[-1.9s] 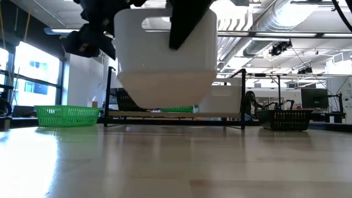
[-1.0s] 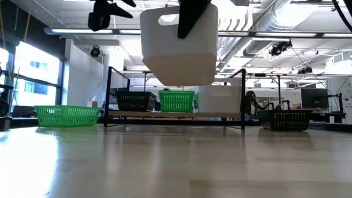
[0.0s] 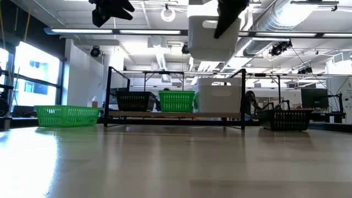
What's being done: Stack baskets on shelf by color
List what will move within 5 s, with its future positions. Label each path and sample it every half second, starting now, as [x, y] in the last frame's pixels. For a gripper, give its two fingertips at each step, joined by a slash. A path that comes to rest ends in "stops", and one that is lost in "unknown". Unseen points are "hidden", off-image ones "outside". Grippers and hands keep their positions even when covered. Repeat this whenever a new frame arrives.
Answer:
white plastic bin: [213, 37] [215, 52] [217, 67] [219, 74] [219, 76] [219, 79] [219, 83] [219, 87] [219, 91] stops
left gripper: [133, 19]/[135, 10] [132, 23]/[135, 16] [131, 28]/[135, 21] [131, 29]/[134, 23] [130, 30]/[134, 23] [130, 30]/[134, 24] [120, 37]/[124, 32] [108, 47]/[112, 43] [96, 56]/[100, 53] [88, 57]/[91, 55] [83, 55]/[87, 53]
right gripper: [216, 38]/[218, 36] [219, 53]/[222, 51] [223, 67]/[225, 65] [226, 72]/[228, 70] [227, 74]/[229, 72] [226, 72]/[228, 70] [236, 73]/[238, 70] [249, 73]/[251, 71] [261, 74]/[263, 71] [288, 76]/[294, 77] [290, 78]/[299, 79]

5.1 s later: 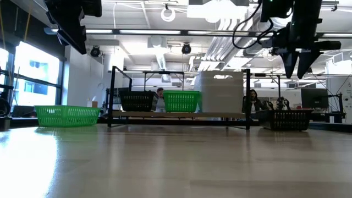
black plastic basket: [284, 120] [284, 120] [284, 120] [287, 120] [290, 103] [300, 86] [269, 81] [220, 72] [185, 71] [172, 73] [168, 72]
left gripper: [83, 54]/[86, 53] [83, 54]/[87, 53] [83, 54]/[87, 53] [86, 54]/[90, 53] [86, 54]/[90, 53] [85, 55]/[89, 53] [96, 53]/[100, 51] [104, 37]/[107, 35] [111, 29]/[115, 26] [124, 29]/[127, 27] [139, 37]/[142, 34]
right gripper: [289, 79]/[299, 79] [288, 89]/[299, 89] [292, 114]/[304, 113] [298, 117]/[302, 117] [302, 96]/[305, 96] [315, 78]/[318, 78] [300, 73]/[305, 73] [246, 67]/[249, 68] [206, 66]/[209, 68] [192, 65]/[194, 67] [188, 65]/[191, 67]

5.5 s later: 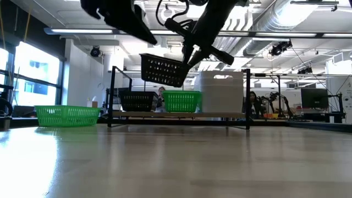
black plastic basket: [164, 70] [162, 71] [161, 72] [157, 78] [150, 79] [146, 61] [143, 61] [142, 72] [142, 81] [141, 88] [139, 95]
left gripper: [154, 45]/[157, 42] [150, 60]/[154, 56] [148, 69]/[152, 66] [145, 71]/[148, 68] [138, 67]/[141, 64] [134, 50]/[136, 48] [132, 52]/[134, 50] [130, 64]/[133, 62] [130, 72]/[133, 71] [131, 78]/[134, 77] [134, 73]/[137, 71]
right gripper: [184, 65]/[187, 68] [183, 65]/[186, 67] [181, 65]/[185, 66] [179, 64]/[185, 67] [183, 49]/[192, 56] [199, 18]/[207, 25] [211, 4]/[218, 11] [219, 2]/[226, 8] stops

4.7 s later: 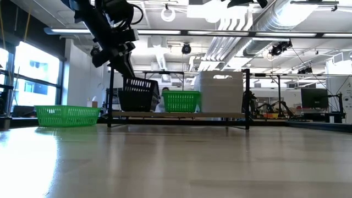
black plastic basket: [141, 90] [139, 98] stops
left gripper: [131, 80]/[135, 78] [135, 68]/[139, 66] [120, 46]/[124, 44] [95, 57]/[100, 56] [92, 69]/[98, 69] [91, 79]/[97, 80] [90, 83]/[98, 83] [72, 80]/[82, 81] [54, 80]/[65, 81] [51, 91]/[63, 92] [52, 94]/[64, 96]
right gripper: [221, 1]/[227, 8] [221, 1]/[227, 8] [221, 1]/[226, 7] [224, 9]/[229, 15] [224, 10]/[230, 16] [225, 11]/[230, 17] [226, 13]/[231, 19] [229, 16]/[232, 21] [231, 19]/[236, 25] [231, 17]/[234, 23] [230, 16]/[233, 22]

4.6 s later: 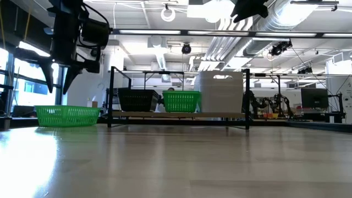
green plastic basket: [67, 115] [67, 115] [68, 115] [69, 115] [74, 116] [82, 116] [75, 107] [83, 84] [102, 63] [122, 42] [139, 25]
left gripper: [51, 93]/[64, 95] [52, 95]/[64, 96] [51, 104]/[64, 105] [50, 109]/[62, 108] [51, 111]/[59, 110] [53, 113]/[57, 111] [48, 96]/[53, 93] [58, 77]/[62, 74] [78, 59]/[81, 56] [97, 42]/[100, 39] [114, 28]/[117, 25]
right gripper: [230, 17]/[234, 23] [230, 16]/[233, 21] [230, 16]/[233, 21] [230, 16]/[233, 21] [231, 16]/[233, 22] [231, 16]/[233, 22] [231, 16]/[233, 22] [231, 16]/[233, 22] [230, 11]/[233, 17] [230, 5]/[232, 13] [225, 1]/[226, 9]

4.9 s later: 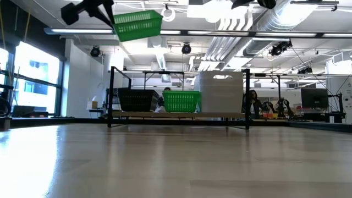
green plastic basket: [137, 25] [146, 24] [154, 22] [156, 19] [157, 17] [156, 15] [153, 13] [158, 18] [169, 27] [178, 35] [175, 36]
left gripper: [112, 28]/[115, 25] [120, 28]/[123, 25] [128, 27]/[130, 24] [130, 25]/[132, 21] [131, 23]/[133, 20] [132, 23]/[135, 20] [134, 26]/[139, 22] [134, 26]/[140, 22] [132, 22]/[139, 19] [130, 18]/[139, 16] [133, 8]/[142, 9]
right gripper: [229, 1]/[232, 9] [205, 3]/[206, 8] [180, 3]/[181, 10] [164, 5]/[170, 17] [164, 9]/[170, 22] [169, 14]/[171, 24] [171, 19]/[171, 26] [176, 25]/[177, 30] [185, 32]/[187, 35] [192, 39]/[195, 40] [193, 41]/[195, 43]

